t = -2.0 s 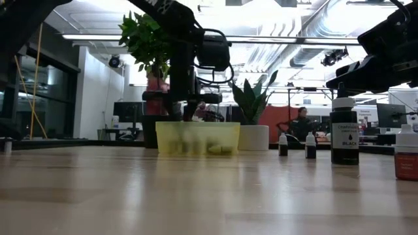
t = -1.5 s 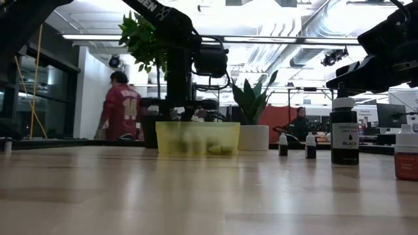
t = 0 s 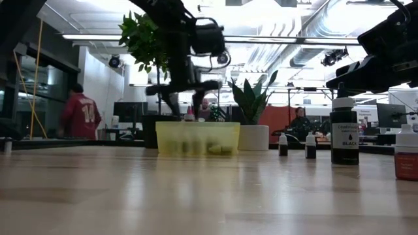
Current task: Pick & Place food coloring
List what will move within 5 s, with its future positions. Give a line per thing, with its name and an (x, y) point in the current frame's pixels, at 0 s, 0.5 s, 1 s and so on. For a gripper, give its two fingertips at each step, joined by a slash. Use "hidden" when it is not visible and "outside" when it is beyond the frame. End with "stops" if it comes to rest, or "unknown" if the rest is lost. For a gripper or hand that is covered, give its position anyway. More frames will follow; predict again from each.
small white-capped dropper bottle: (283, 145) (283, 145) (283, 145) (283, 145) (283, 145) (283, 145) (283, 145) (283, 145) (283, 145) (284, 131) (256, 122)
robot's left gripper: (181, 122)/(196, 122) (236, 98)/(245, 93) (255, 99)/(257, 97) (271, 121)/(273, 121) (284, 127)/(287, 126) (282, 137)/(285, 137) (284, 140)/(288, 140) (283, 146)/(287, 146) (283, 144)/(284, 144) (284, 131)/(286, 130) (261, 98)/(264, 97)

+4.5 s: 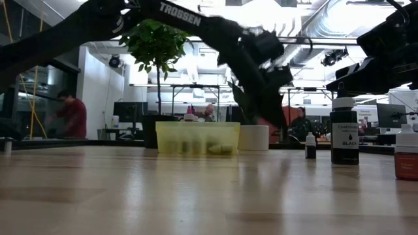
small white-capped dropper bottle: (284, 131) (256, 122) (228, 113) (208, 118) (193, 133) (187, 140) stops
robot's left gripper: (284, 131)/(286, 130) (261, 98)/(264, 97) (228, 105)/(231, 104) (206, 105)/(209, 106) (192, 123)/(196, 123) (186, 134)/(190, 135) (186, 136)/(194, 136) (182, 134)/(194, 135) (201, 120)/(214, 119) (255, 80)/(263, 75) (280, 50)/(282, 43)

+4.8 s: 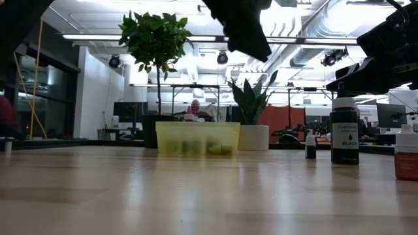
large black food coloring bottle: (344, 127) (344, 127) (344, 127) (344, 127) (344, 127) (344, 127) (344, 127) (308, 104) (271, 82) (247, 90) (225, 105)
robot's left gripper: (267, 61)/(270, 55) (308, 48)/(312, 32) (320, 68)/(335, 53) (329, 99)/(347, 90) (339, 110)/(360, 103) (341, 112)/(362, 106) (345, 111)/(358, 106) (342, 92)/(350, 87) (282, 64)/(290, 57) (226, 80)/(234, 78) (213, 97)/(220, 97)

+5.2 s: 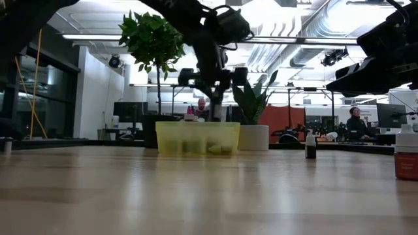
large black food coloring bottle: (217, 112) (213, 119) (212, 125) (211, 131) stops
robot's left gripper: (214, 98)/(221, 99) (211, 105)/(218, 105) (210, 113)/(217, 114) (210, 114)/(216, 115) (208, 114)/(218, 115) (209, 109)/(220, 110) (244, 86)/(254, 85) (278, 91)/(282, 90) (306, 110)/(311, 111) (311, 131)/(317, 133) (308, 139)/(315, 141)

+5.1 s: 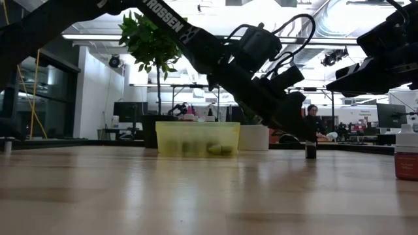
small white-capped dropper bottle: (310, 146) (310, 146) (310, 146) (309, 138) (308, 125) (307, 112) (271, 109) (230, 113) (210, 128) (198, 135) (198, 138)
robot's left gripper: (309, 139)/(316, 140) (312, 139)/(320, 140) (310, 138)/(318, 140) (311, 139)/(316, 140) (311, 137)/(313, 137) (309, 109)/(312, 108) (272, 105)/(274, 105) (229, 106)/(232, 106) (209, 124)/(212, 124) (203, 128)/(206, 128) (203, 132)/(206, 132)

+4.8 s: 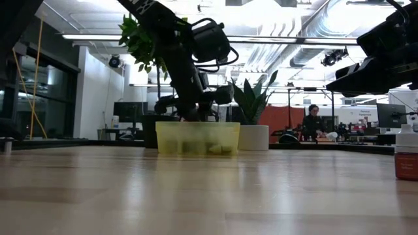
robot's left gripper: (204, 129)/(206, 128) (205, 133)/(208, 133) (203, 136)/(212, 136) (218, 106)/(230, 105) (265, 57)/(268, 49) (299, 68)/(294, 62) (363, 96)/(364, 92) (392, 114)/(395, 113) (399, 127)/(402, 129) (399, 130)/(401, 134) outside

